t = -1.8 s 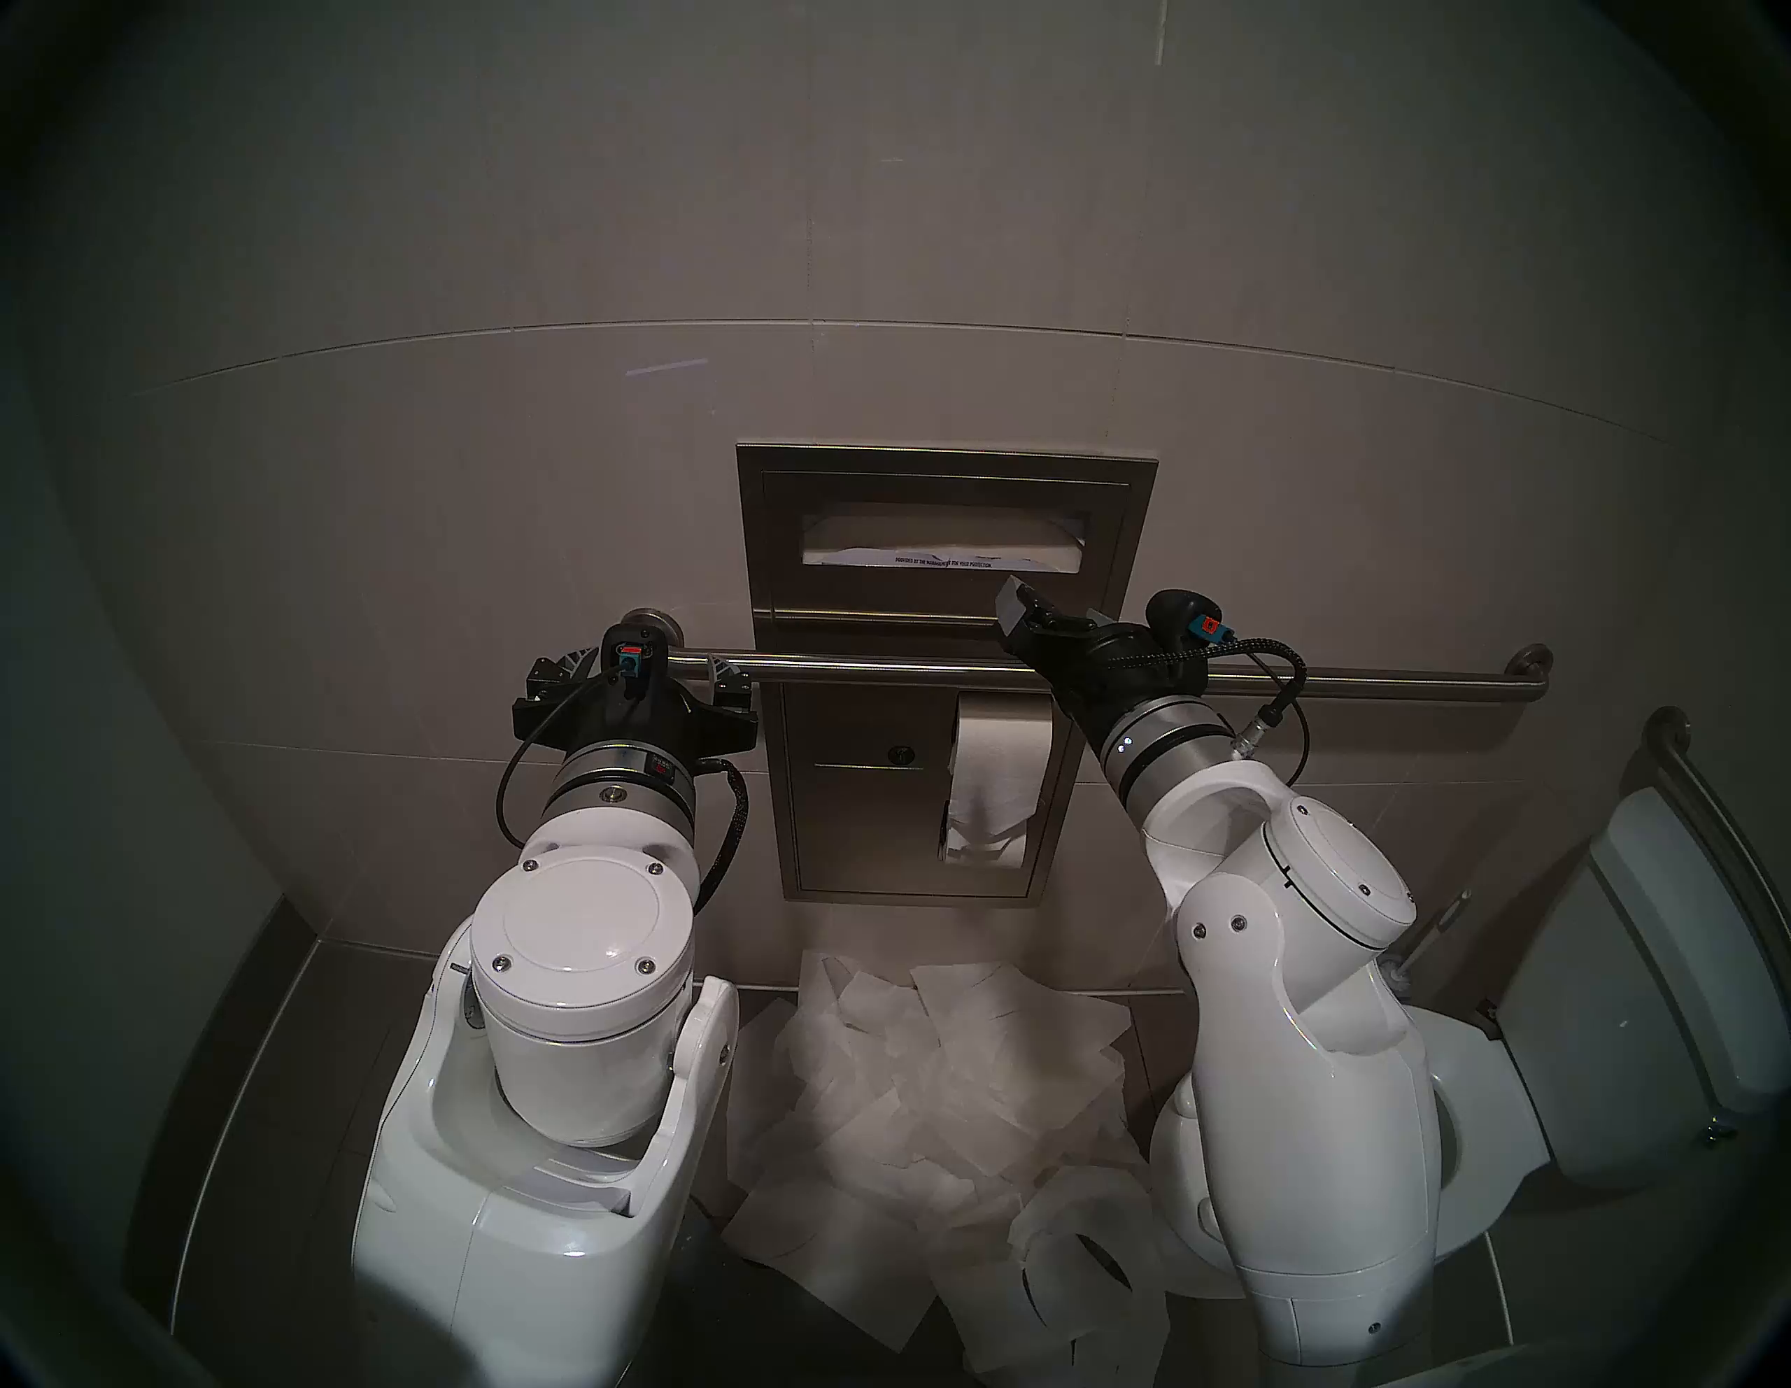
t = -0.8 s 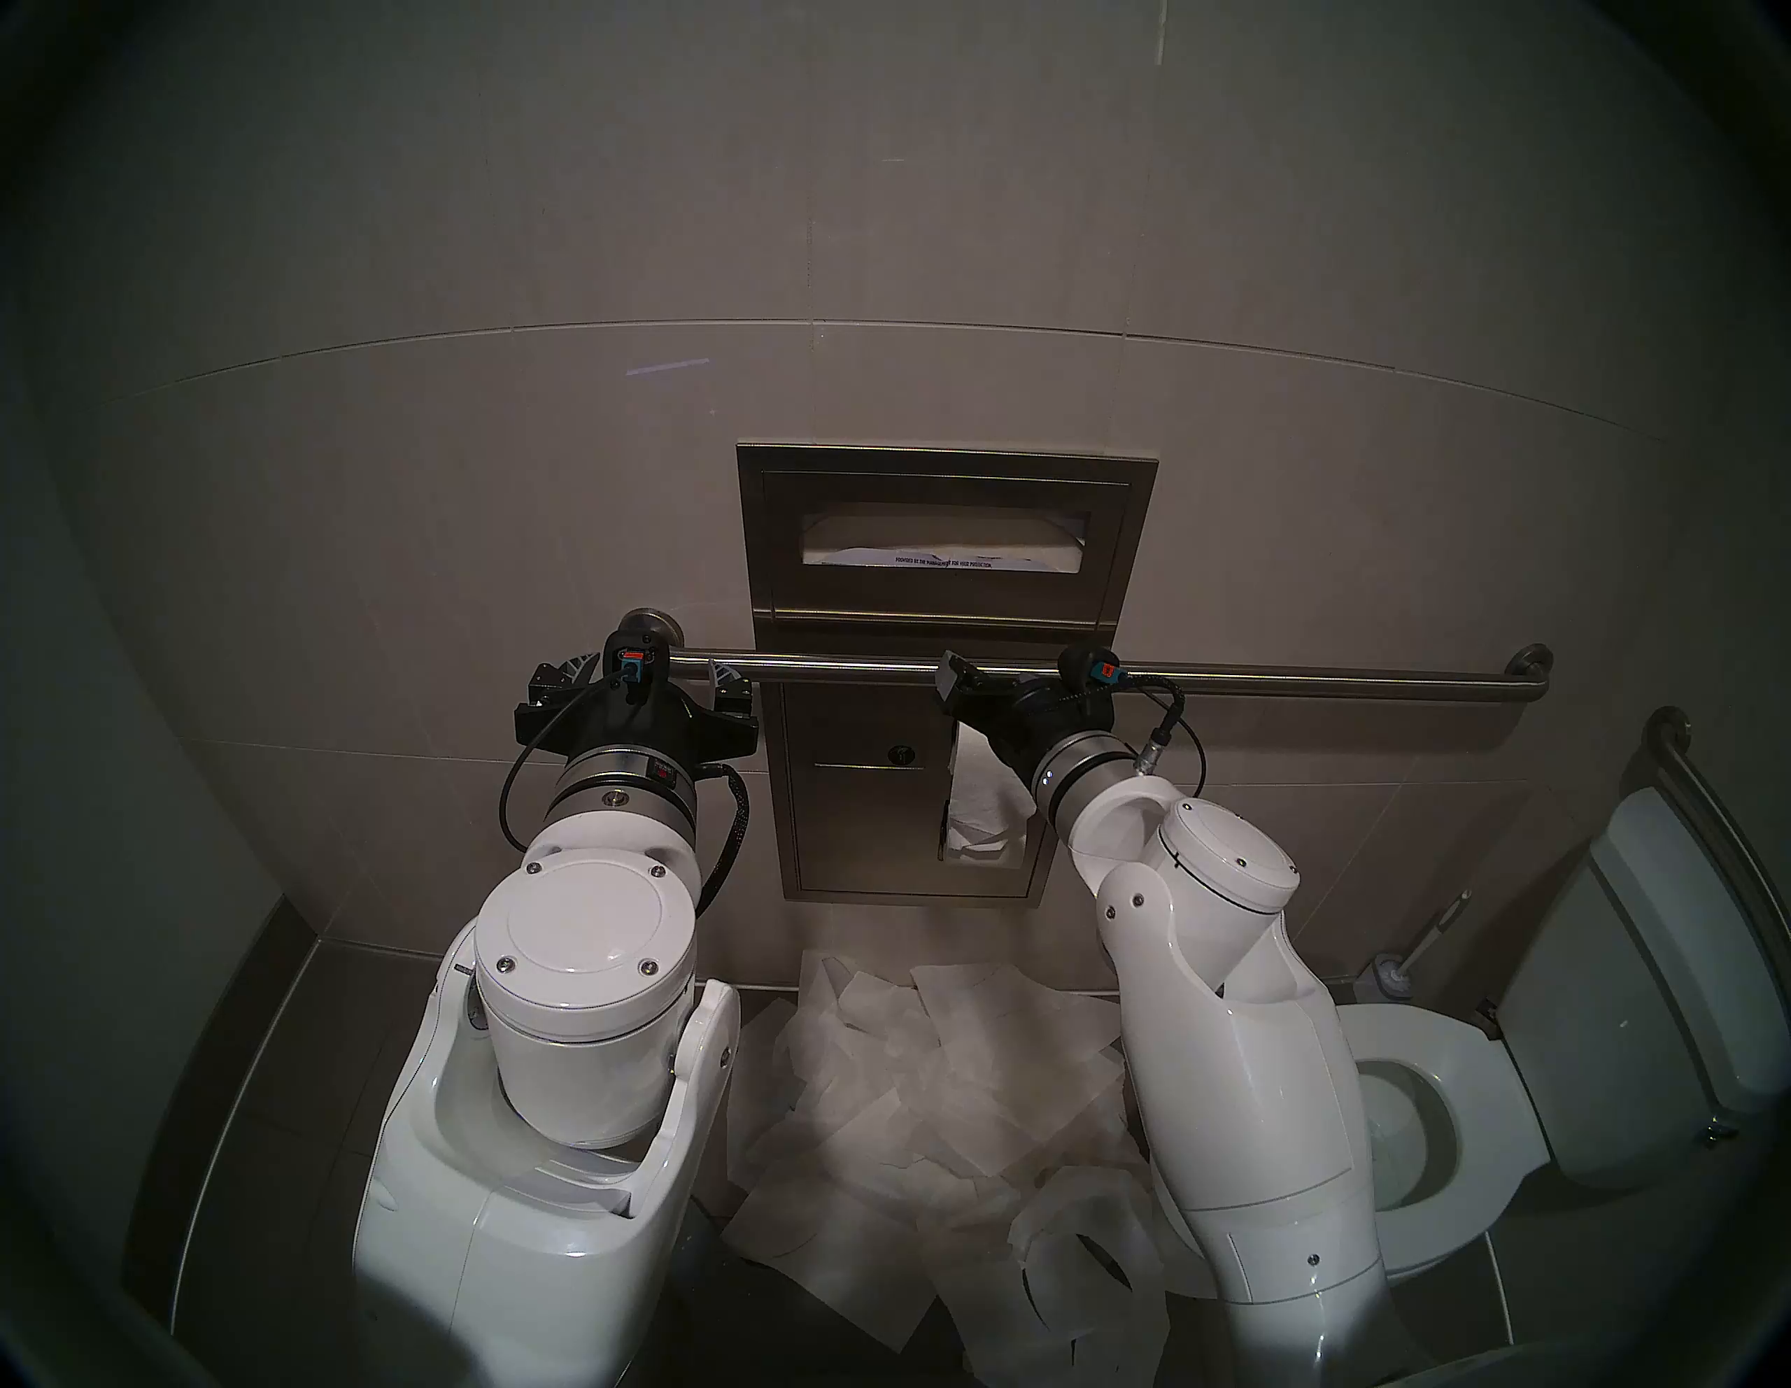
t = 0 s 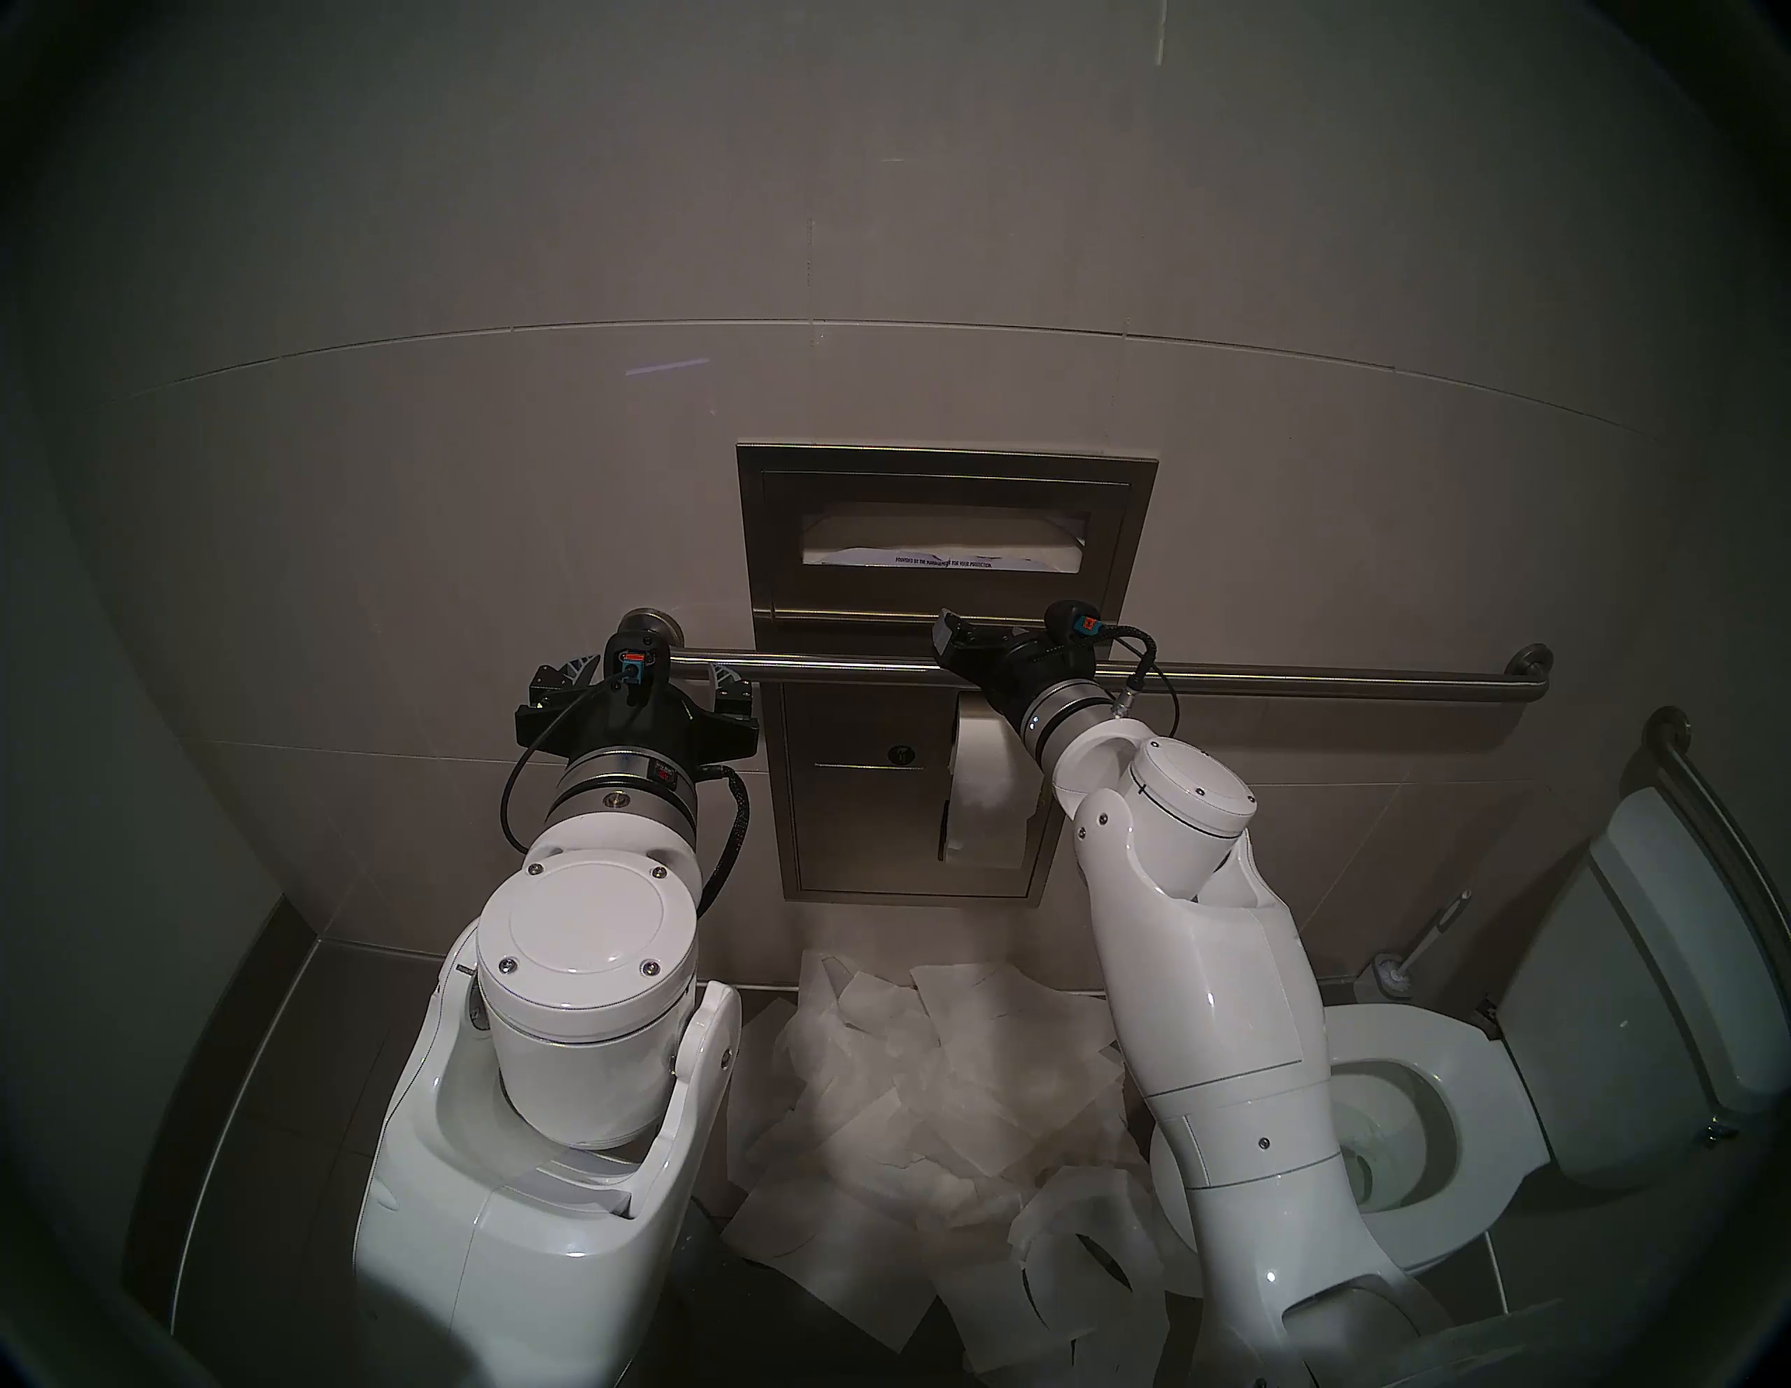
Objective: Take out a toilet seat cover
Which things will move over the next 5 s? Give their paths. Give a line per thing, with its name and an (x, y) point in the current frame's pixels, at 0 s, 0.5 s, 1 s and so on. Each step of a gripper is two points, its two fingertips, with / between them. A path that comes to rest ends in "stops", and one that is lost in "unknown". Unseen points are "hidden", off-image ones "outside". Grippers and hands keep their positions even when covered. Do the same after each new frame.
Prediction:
robot's right gripper: (1031, 652)/(963, 633) (1032, 624)/(966, 605) (1032, 605)/(967, 585) (1026, 593)/(964, 572) (1032, 567)/(971, 544) (1027, 568)/(970, 542) (1002, 553)/(950, 526) (961, 539)/(960, 538) (981, 547)/(940, 520) (972, 524)/(970, 523) (931, 524)/(929, 523)

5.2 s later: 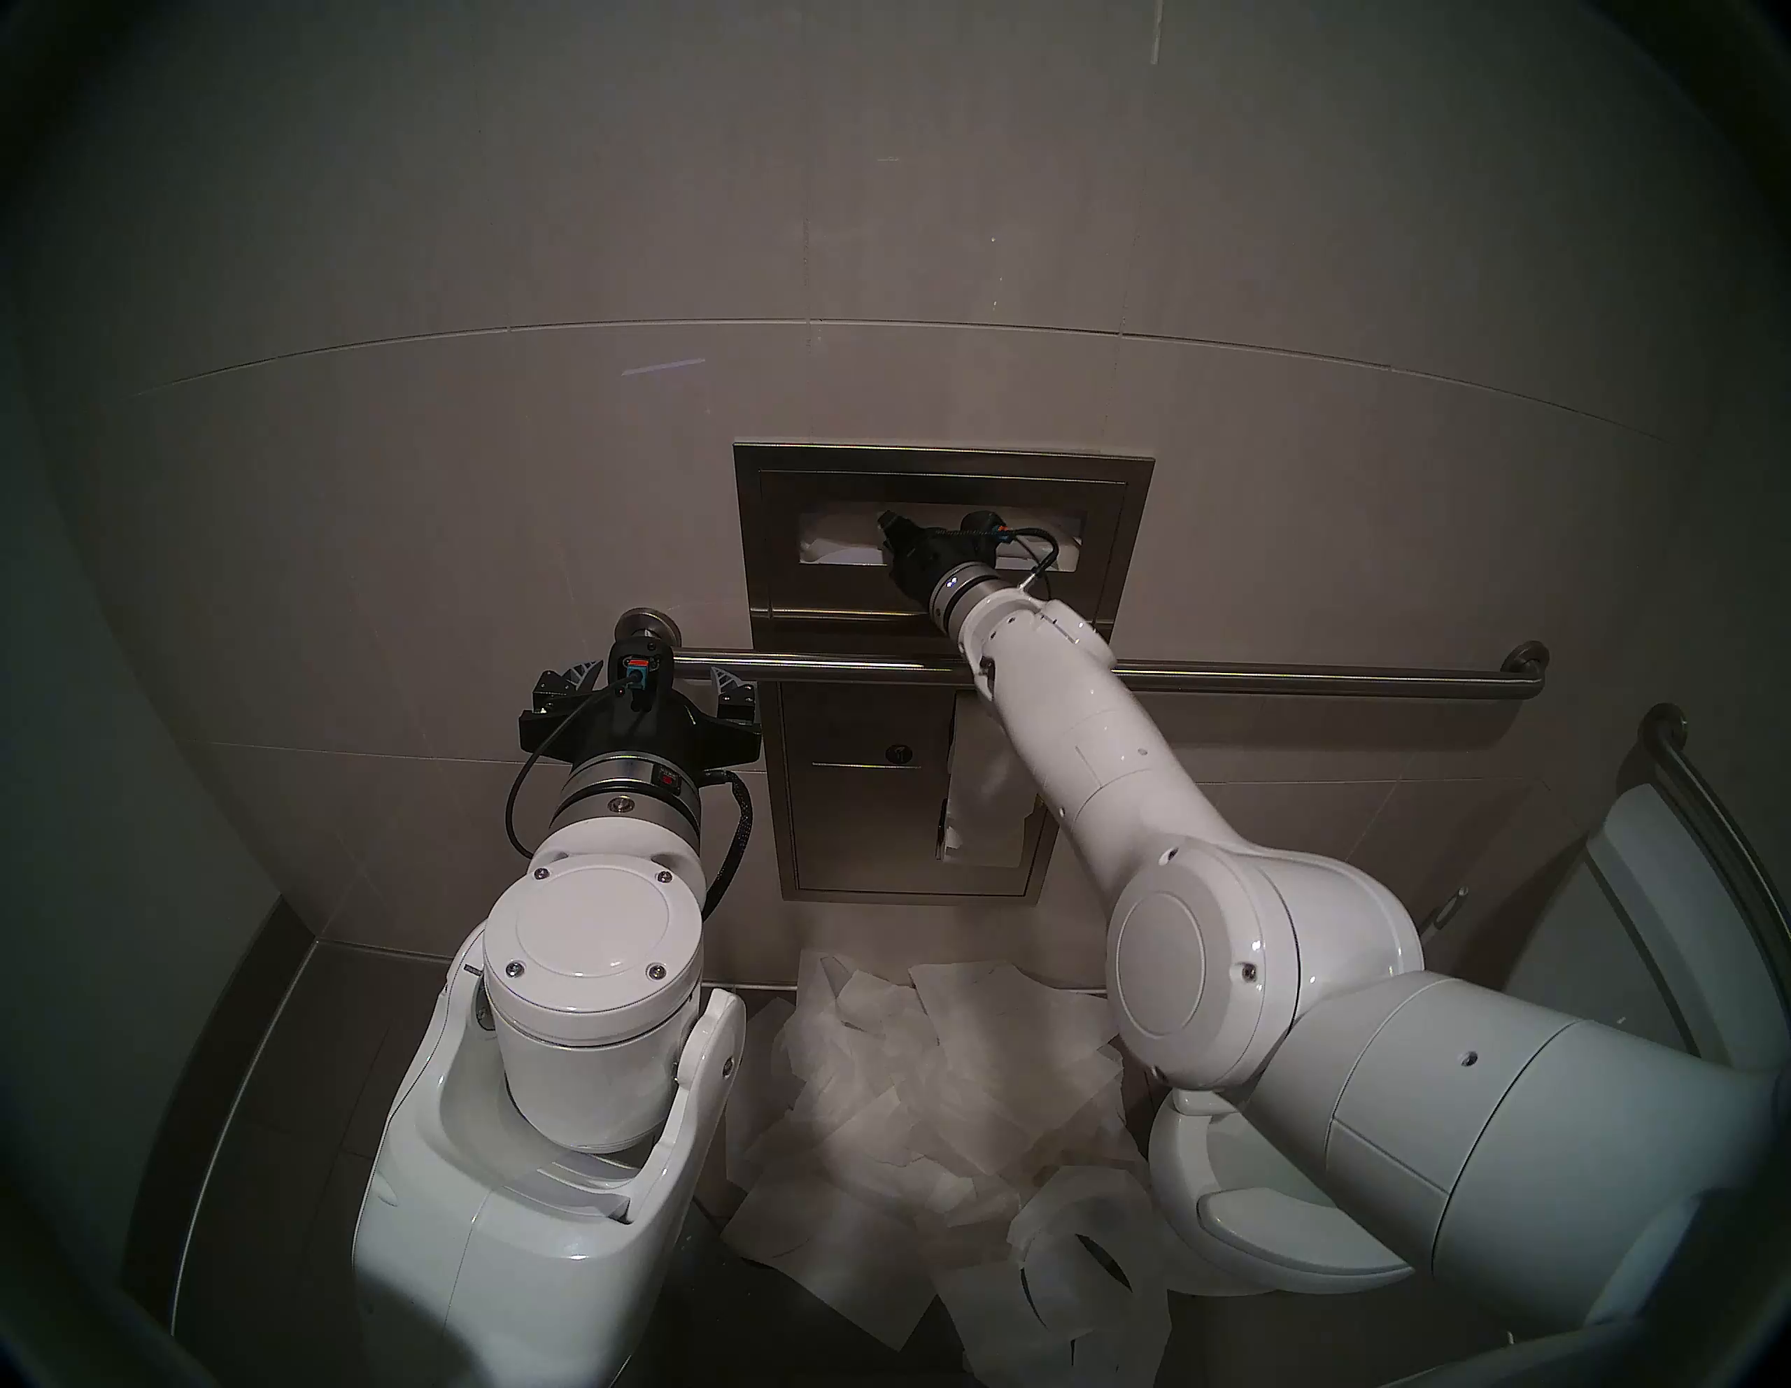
robot's right gripper: (901, 538)/(900, 537) (890, 565)/(889, 564) (902, 607)/(883, 586) (940, 621)/(908, 580) (978, 614)/(934, 585) (965, 589)/(910, 579) (994, 585)/(937, 578) (1042, 586)/(982, 579) (1087, 557)/(1025, 546) (1087, 568)/(1025, 555) (1064, 562)/(1003, 552)

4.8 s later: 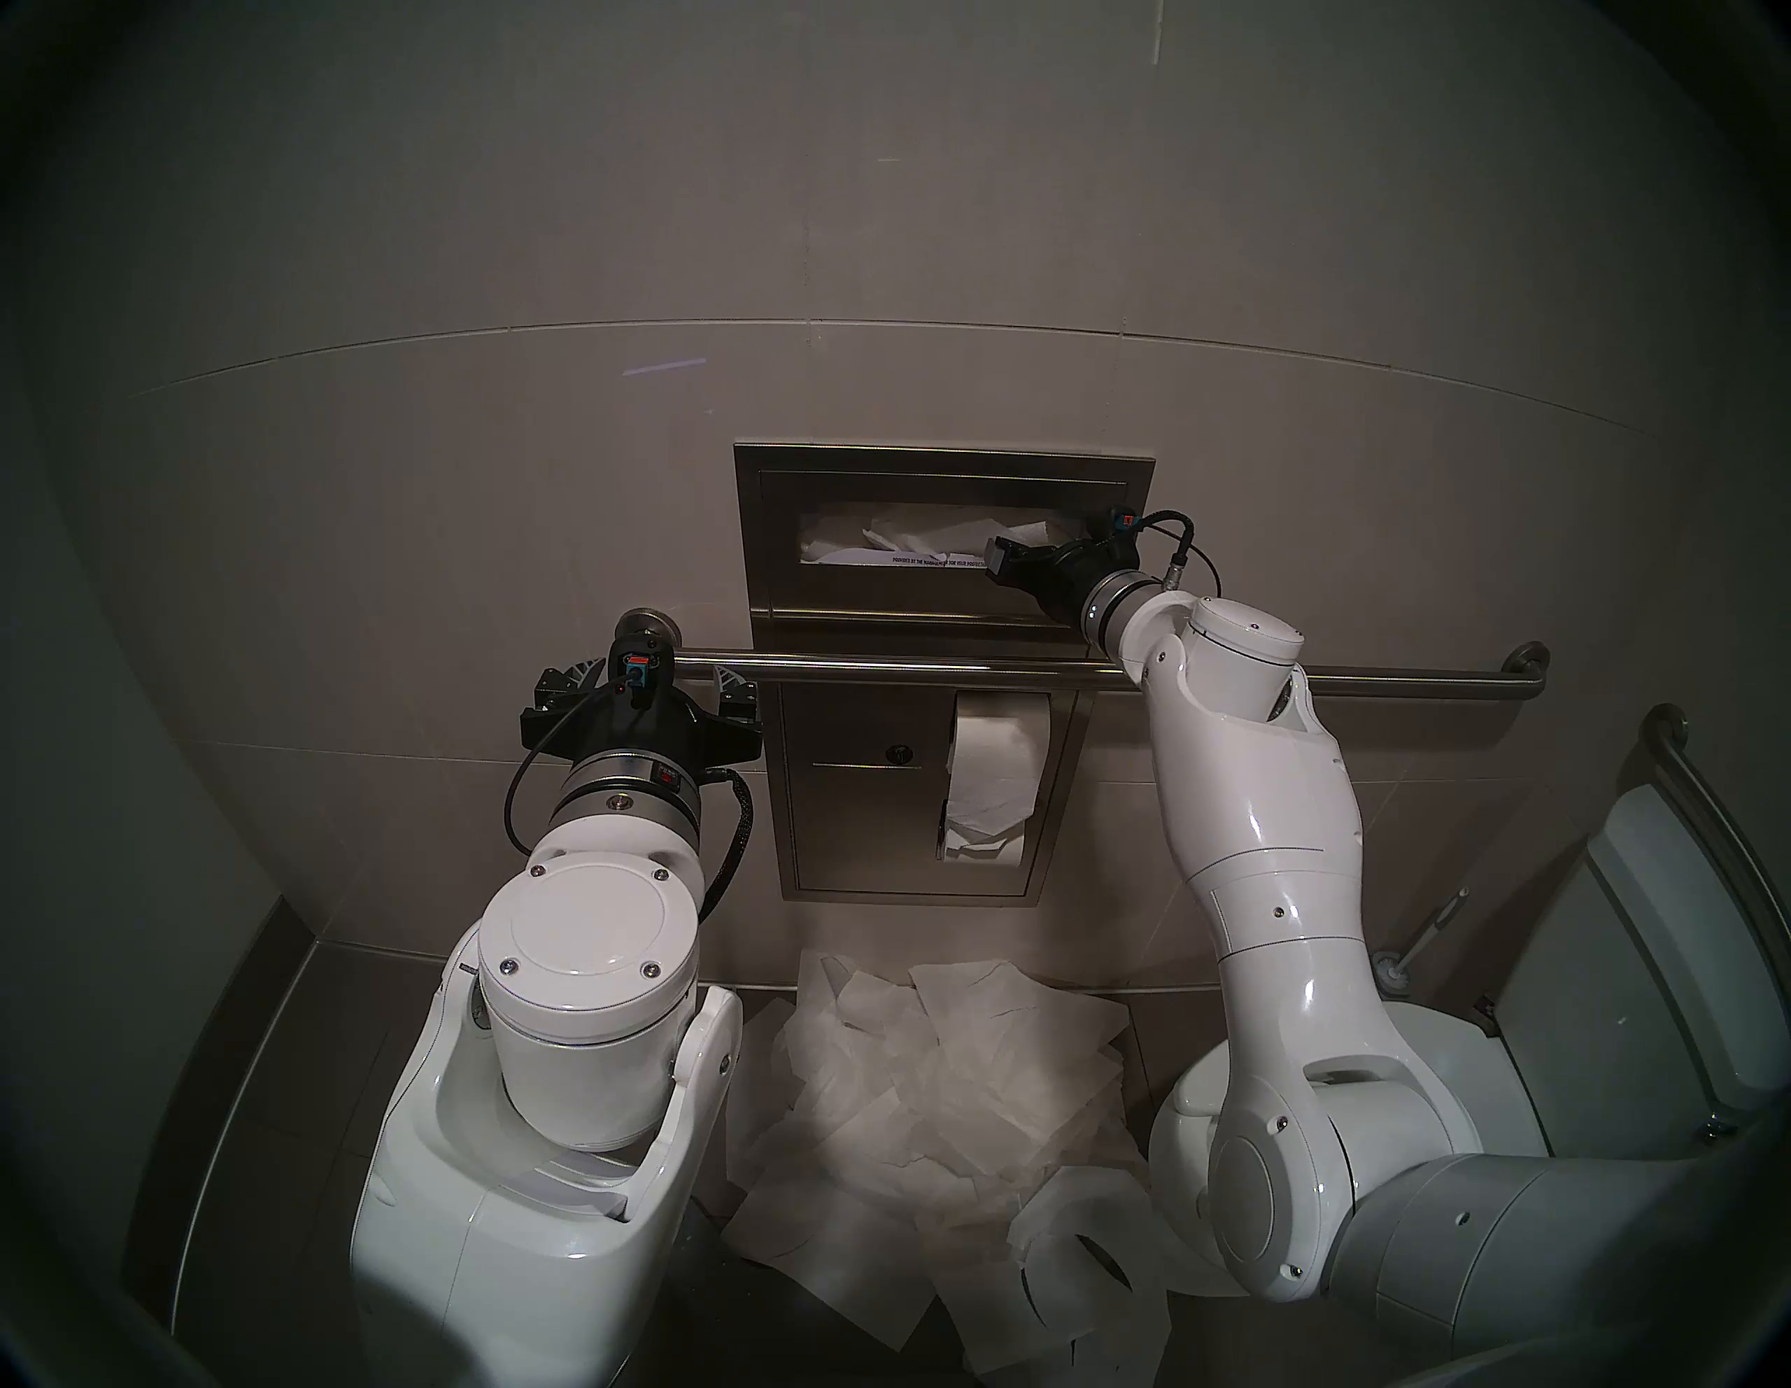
robot's right gripper: (1074, 566)/(1013, 554) (1061, 555)/(1001, 545) (1081, 529)/(1023, 515) (1053, 543)/(997, 530) (1017, 535)/(1015, 535) (1009, 530)/(1008, 530) (975, 551)/(974, 551) (990, 568)/(988, 568) (1031, 555)/(1029, 555) (1030, 602)/(1019, 601) (1037, 612)/(1026, 611)

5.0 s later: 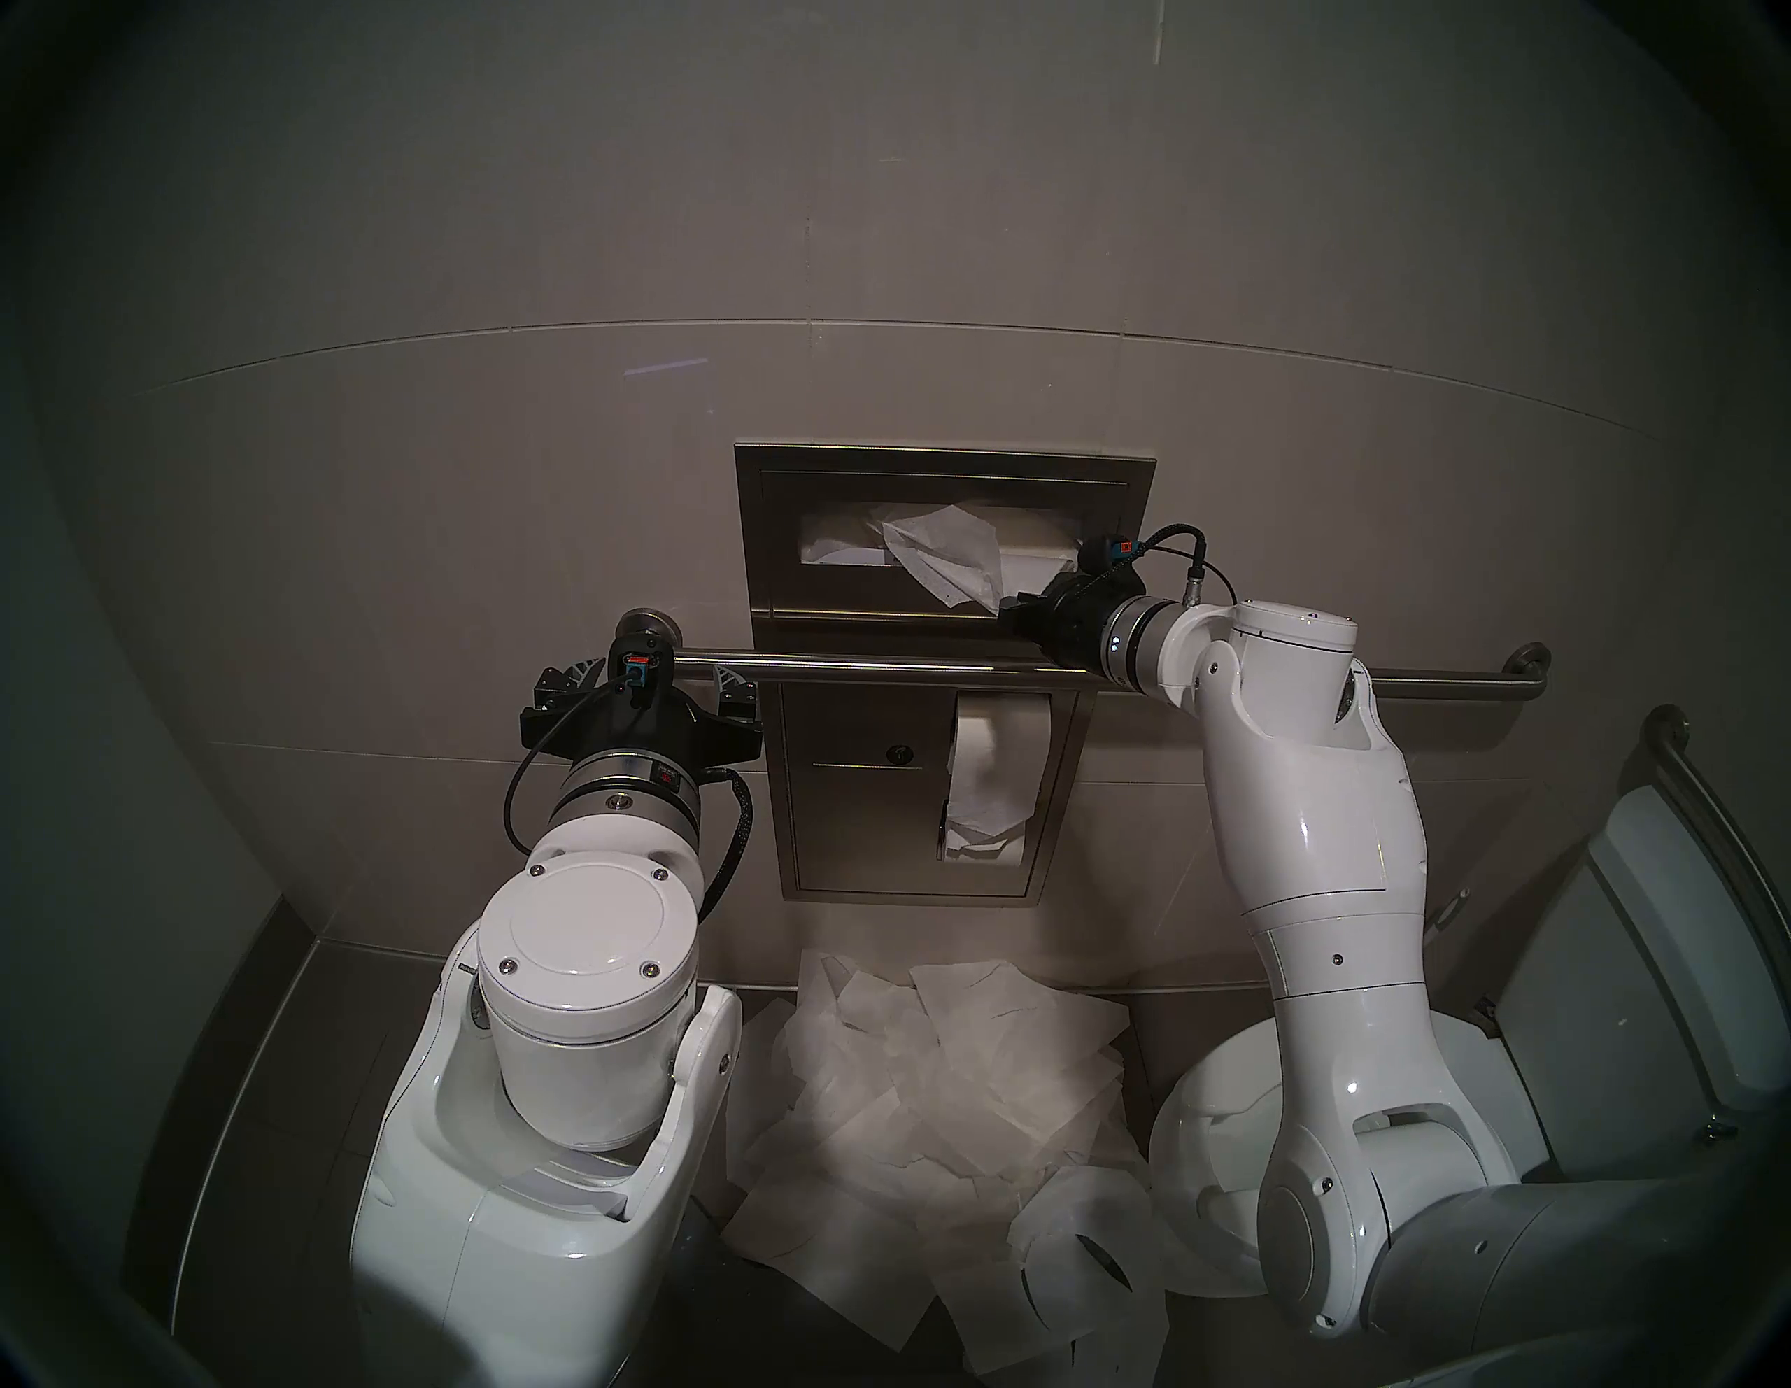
robot's right gripper: (1037, 612)/(1026, 611) (1050, 618)/(987, 613) (1027, 615)/(967, 612) (1037, 580)/(977, 575) (1008, 570)/(965, 566) (964, 561)/(963, 561) (1016, 553)/(960, 546) (995, 587)/(942, 580) (998, 560)/(947, 554) (1045, 533)/(988, 526) (1035, 592)/(978, 581)

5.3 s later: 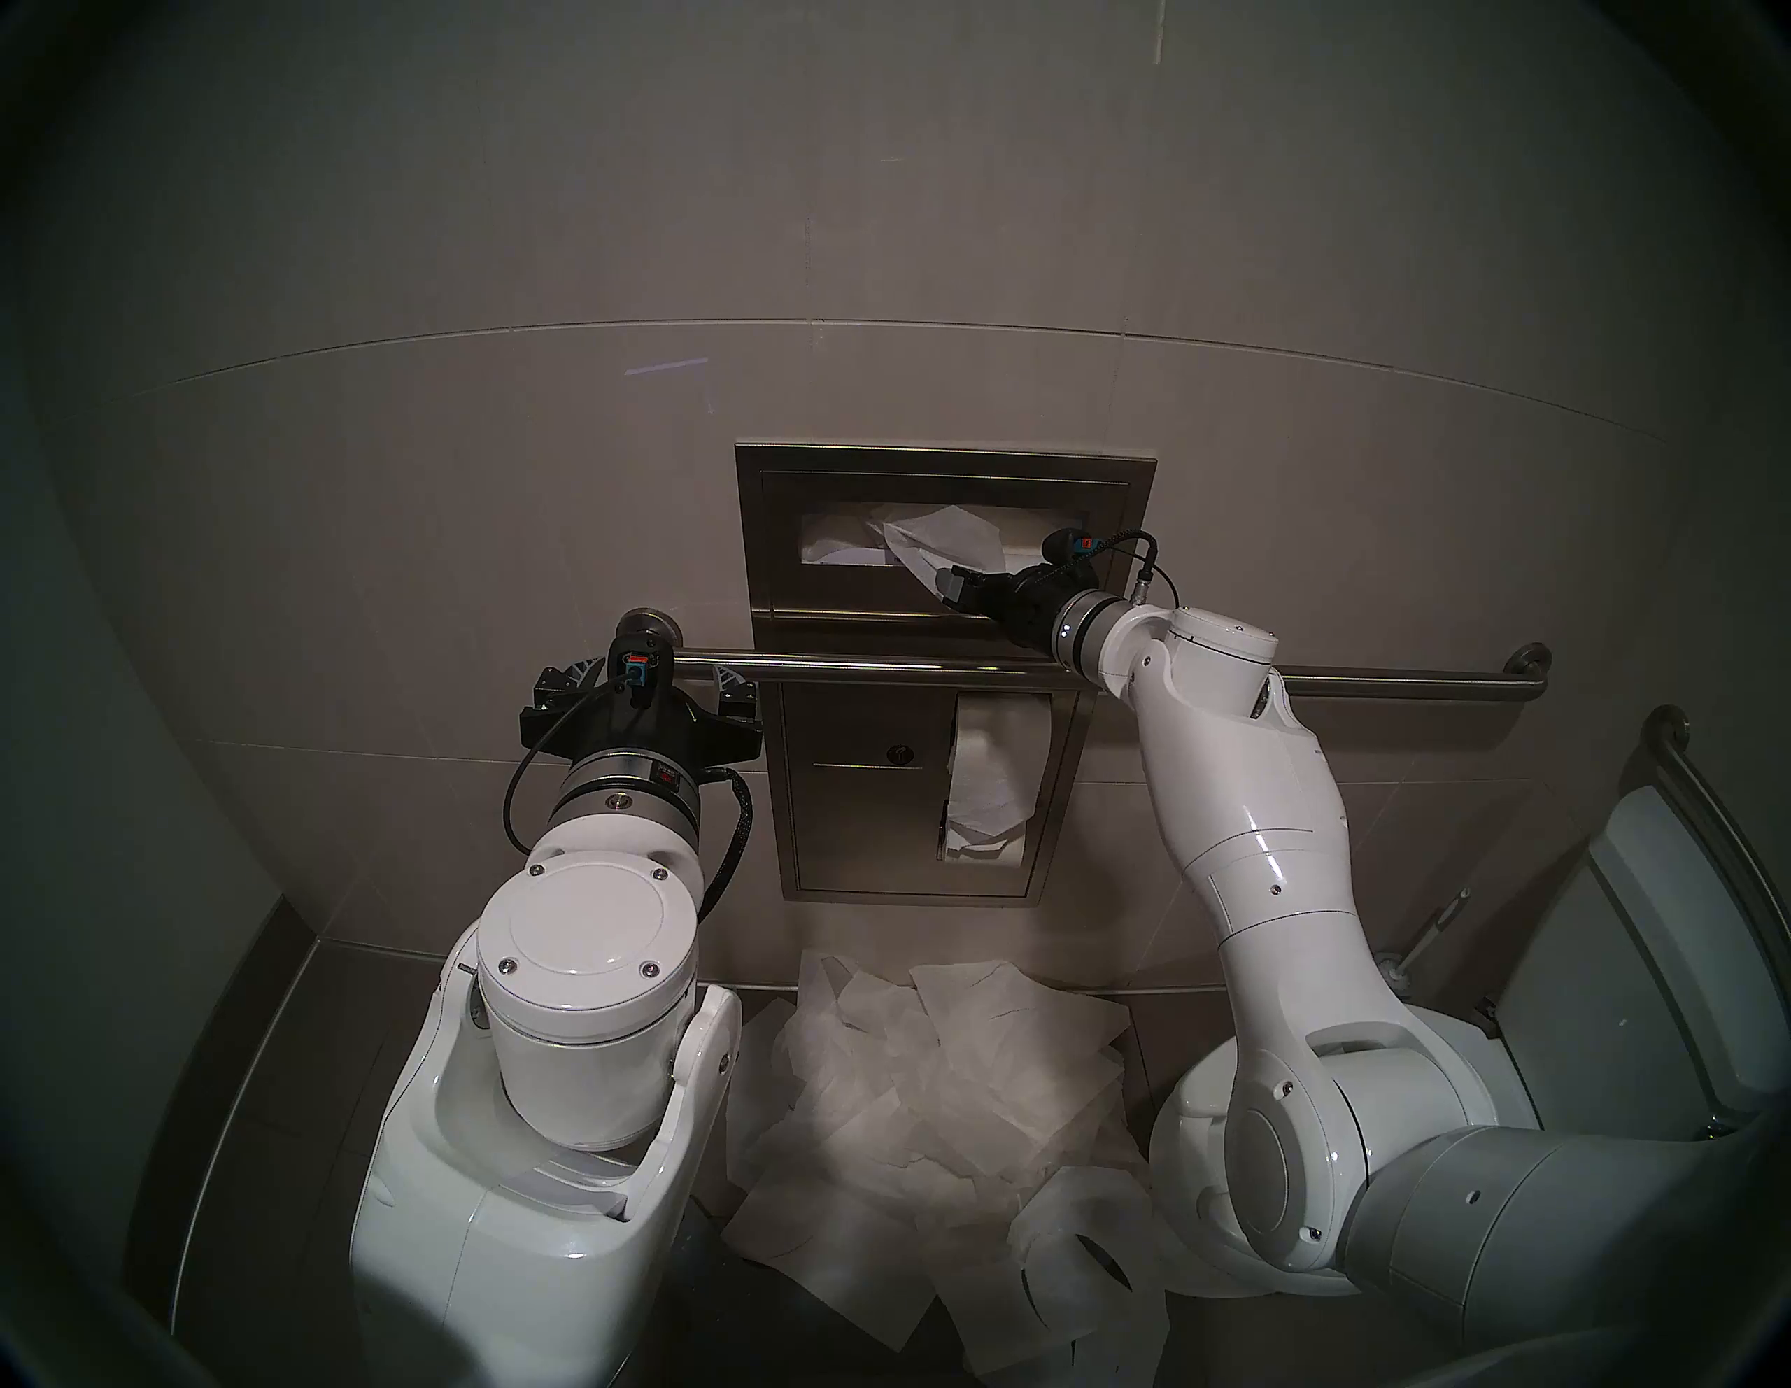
robot's left gripper: (599, 674)/(712, 682) (599, 674)/(713, 682) (599, 674)/(712, 682) (599, 674)/(712, 682) (599, 674)/(712, 682) (599, 674)/(712, 682) (599, 674)/(712, 682) (599, 674)/(712, 682) (598, 674)/(712, 682) (661, 649)/(665, 650) (635, 576)/(669, 585)
robot's right gripper: (1021, 594)/(965, 583) (990, 573)/(986, 572) (1004, 565)/(1003, 565) (1049, 572)/(1048, 571) (1044, 608)/(1043, 608) (1034, 662)/(1032, 662) (1044, 680)/(1042, 680) (1020, 671)/(1018, 670) (1043, 674)/(992, 664) stops

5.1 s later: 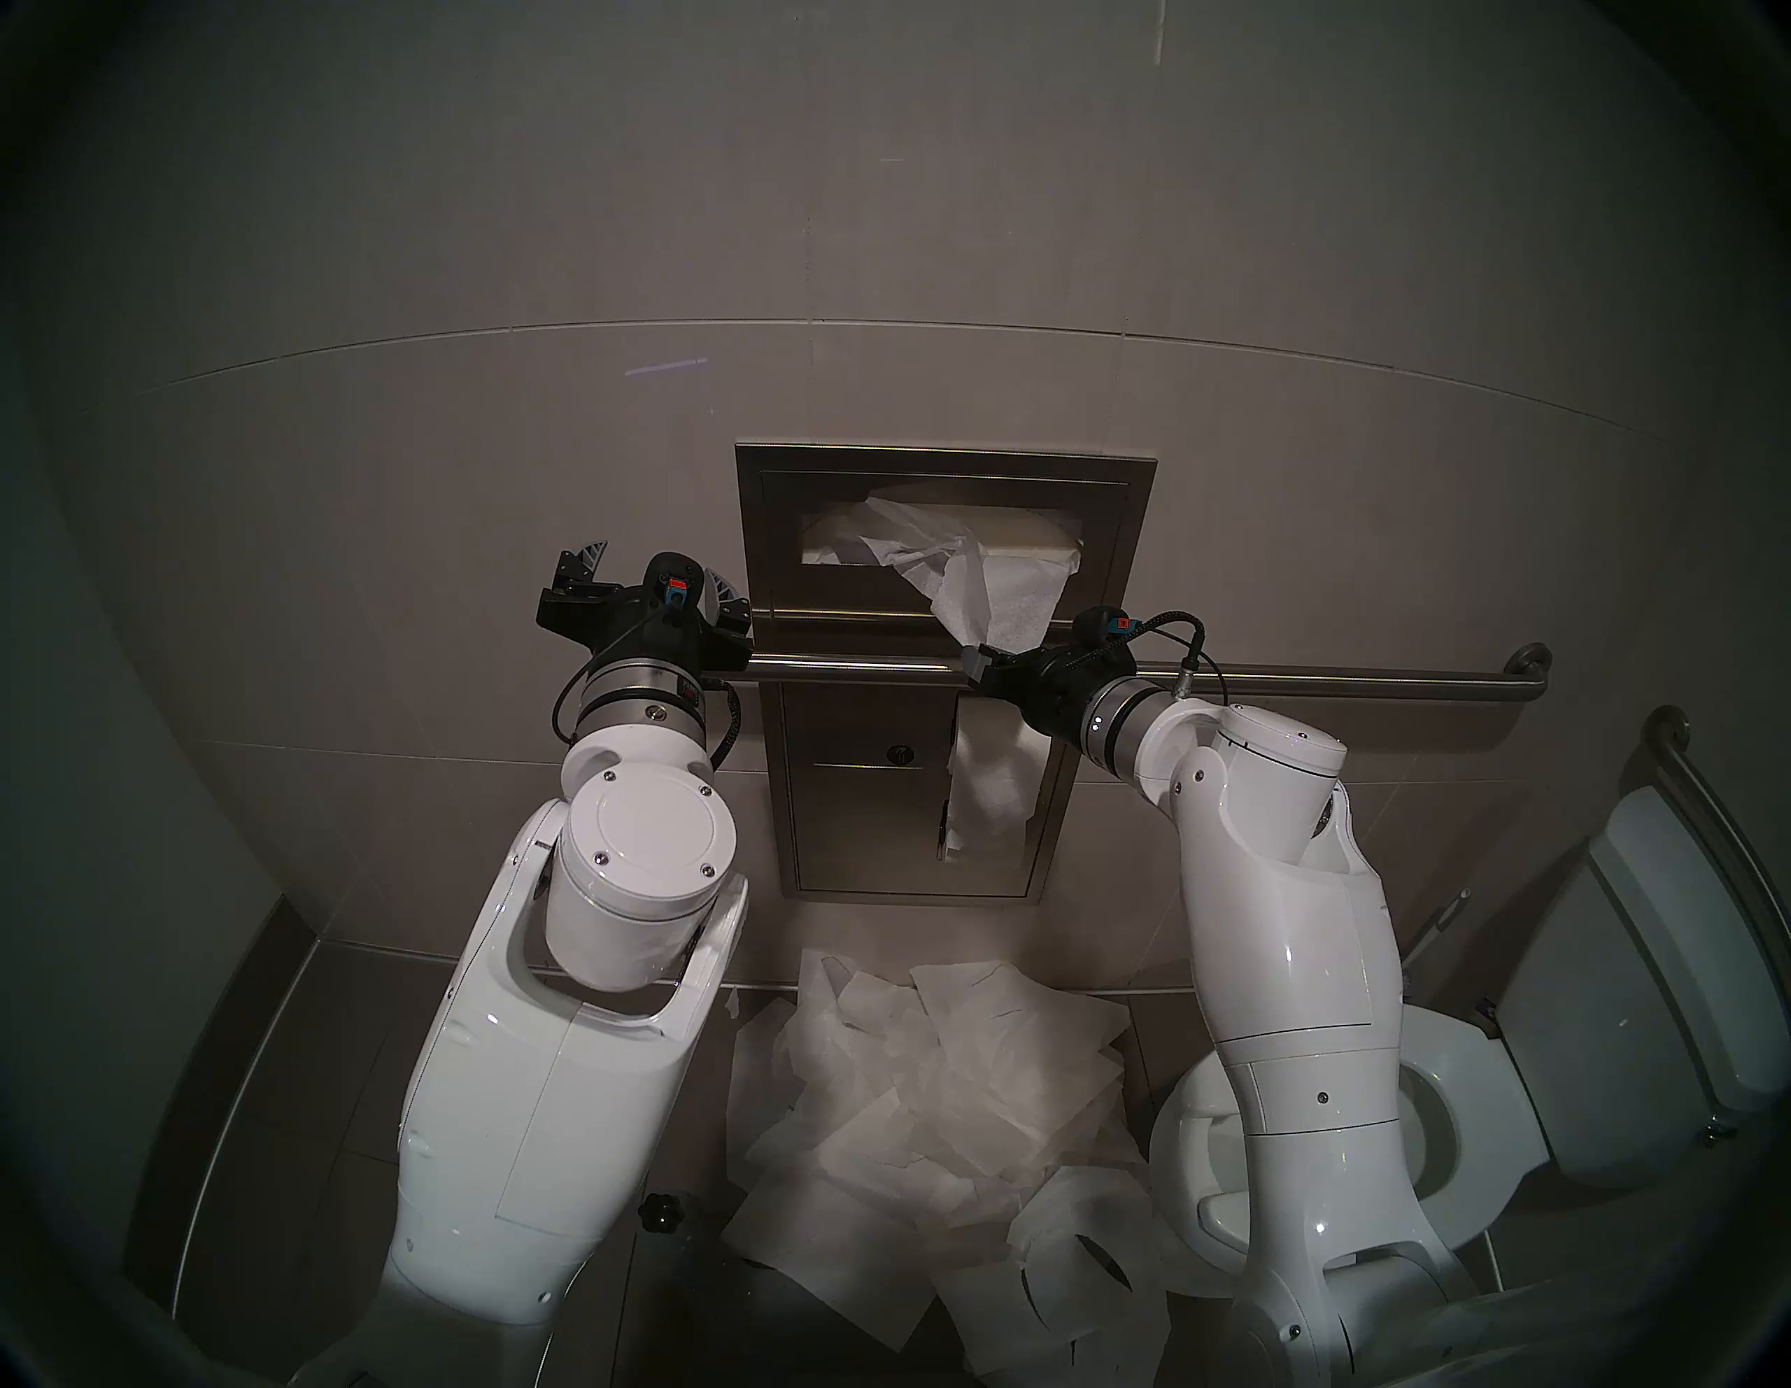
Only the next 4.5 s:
robot's left gripper: (612, 562)/(702, 586) (698, 559)/(783, 602) (714, 516)/(793, 569) (740, 522)/(807, 582) (733, 513)/(786, 580) (811, 532)/(854, 603) (840, 503)/(881, 574) (833, 503)/(871, 572) (829, 508)/(862, 576) (847, 529)/(858, 552)

